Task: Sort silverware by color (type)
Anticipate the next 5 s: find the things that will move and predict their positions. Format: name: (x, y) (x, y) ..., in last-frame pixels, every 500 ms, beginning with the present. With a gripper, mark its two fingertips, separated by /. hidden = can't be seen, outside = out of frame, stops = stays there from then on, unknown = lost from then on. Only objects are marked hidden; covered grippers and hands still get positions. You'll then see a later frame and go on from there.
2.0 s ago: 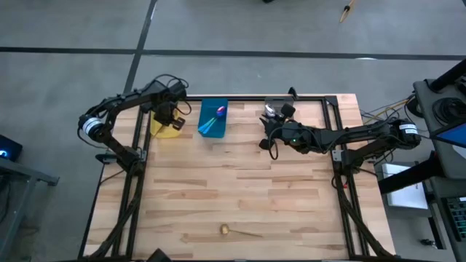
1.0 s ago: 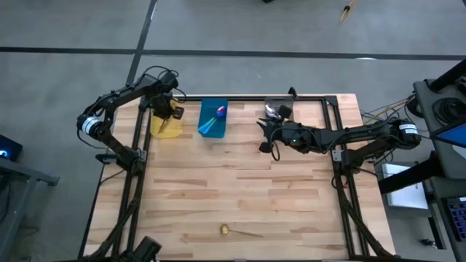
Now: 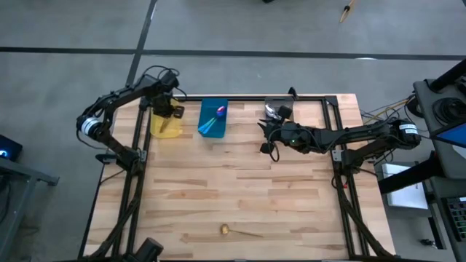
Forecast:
robot's left gripper: (166, 118)/(167, 118) (192, 121)/(193, 121) (204, 150)/(205, 152) (212, 167)/(212, 169) (213, 163)/(213, 164) (207, 152)/(207, 153) (199, 146)/(200, 148) stops
robot's right gripper: (258, 122)/(259, 121) (258, 123)/(259, 121) (252, 149)/(253, 147) (250, 168)/(250, 166) (268, 136)/(269, 135) (286, 115)/(287, 114) (288, 117)/(292, 114) (279, 118)/(283, 114) (281, 121)/(284, 117) stops

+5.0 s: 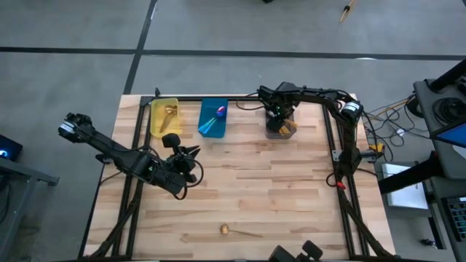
robot's left gripper: (199, 146)/(199, 148) (199, 146)/(199, 148) (199, 146)/(199, 148) (199, 146)/(199, 148) (199, 146)/(199, 148) (199, 146)/(199, 148) (199, 146)/(199, 148) (199, 146)/(199, 148) (199, 147)/(200, 148) (203, 165)/(203, 167) (207, 187)/(208, 188)
robot's right gripper: (282, 123)/(285, 119) (282, 122)/(283, 120) (281, 119)/(283, 117) (284, 117)/(285, 116) (287, 114)/(288, 113) (282, 112)/(284, 111) (279, 114)/(281, 113) (276, 116)/(279, 114) (274, 117)/(278, 113) (264, 132)/(267, 127) (256, 176)/(257, 171)

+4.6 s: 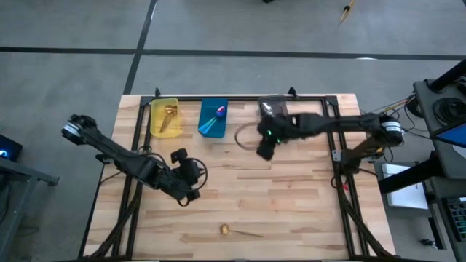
gold spoon: (237, 231) (237, 231) (237, 231) (237, 231) (237, 231) (236, 227) (236, 213) (236, 199) (235, 184) (228, 165) (224, 162)
robot's left gripper: (204, 170)/(204, 171) (208, 191)/(209, 192) (218, 206)/(218, 208) (213, 227)/(213, 229) (207, 234)/(207, 236) (208, 226)/(208, 228) (210, 210)/(210, 212) (212, 197)/(212, 197) (221, 196)/(221, 196) (223, 172)/(225, 179) (229, 160)/(233, 170)
robot's right gripper: (261, 140)/(264, 135) (255, 185)/(255, 179) (251, 221)/(251, 215) (246, 248)/(245, 242) (238, 236)/(238, 229) (236, 226)/(236, 224) (233, 217)/(233, 217) (240, 200)/(240, 200) (234, 186)/(234, 186) (228, 166)/(228, 166) (222, 163)/(222, 162)

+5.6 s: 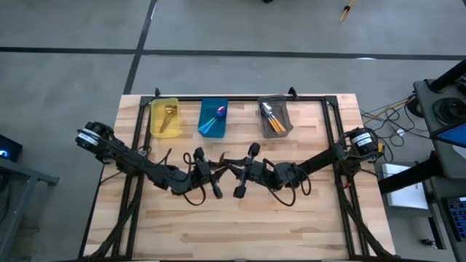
gold spoon: (224, 161) (224, 166) (222, 180) (222, 191) (228, 190) (234, 189) (237, 187) (240, 185) (238, 171) (234, 156) (232, 155)
robot's left gripper: (231, 162)/(231, 162) (233, 170)/(233, 170) (222, 198)/(222, 198) (230, 199)/(230, 199) (240, 197)/(240, 197) (243, 199)/(243, 199) (243, 198)/(243, 199) (241, 186)/(241, 193) (231, 161)/(233, 171) (229, 154)/(233, 162) (228, 153)/(231, 159)
robot's right gripper: (223, 162)/(223, 161) (222, 167)/(224, 160) (235, 187)/(233, 176) (233, 190)/(231, 179) (234, 191)/(231, 181) (234, 193)/(232, 184) (233, 188)/(233, 188) (235, 182)/(235, 182) (239, 158)/(239, 158) (234, 149)/(235, 149) (234, 148)/(235, 148)

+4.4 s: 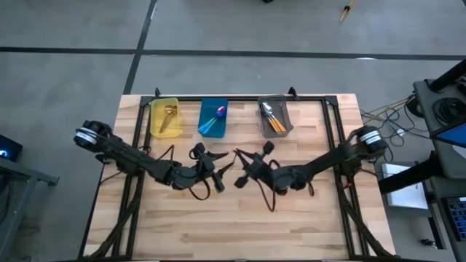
gold spoon: (234, 156) (233, 156) (231, 155) (217, 147) (194, 134) (171, 121) (163, 118) (163, 121) (164, 120) (165, 118) (166, 117)
robot's left gripper: (228, 154)/(233, 162) (227, 152)/(232, 159) (230, 156)/(230, 157) (229, 155)/(229, 155) (208, 134)/(208, 135) (171, 119)/(171, 119) (164, 122)/(164, 122) stops
robot's right gripper: (236, 149)/(236, 148) (234, 148)/(235, 148) (234, 147)/(235, 147) (235, 145)/(240, 140) (247, 134)/(255, 127) (256, 133)/(262, 125) (261, 132)/(265, 124) stops

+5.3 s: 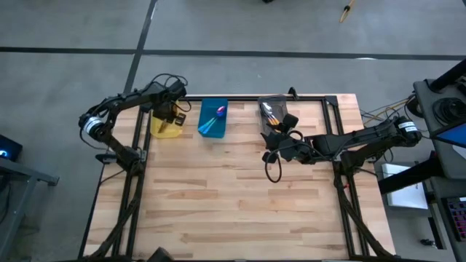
robot's left gripper: (163, 120)/(167, 121) (189, 128)/(191, 132) (194, 157)/(195, 161) (185, 151)/(185, 151) (179, 149)/(179, 150) (183, 154)/(183, 154) (182, 150)/(182, 150) stops
robot's right gripper: (261, 132)/(265, 125) (257, 143)/(260, 134) (265, 147)/(268, 139) (280, 144)/(282, 136) (292, 143)/(294, 135) (298, 143)/(300, 135) (294, 144)/(297, 136) (296, 137)/(300, 131) stops

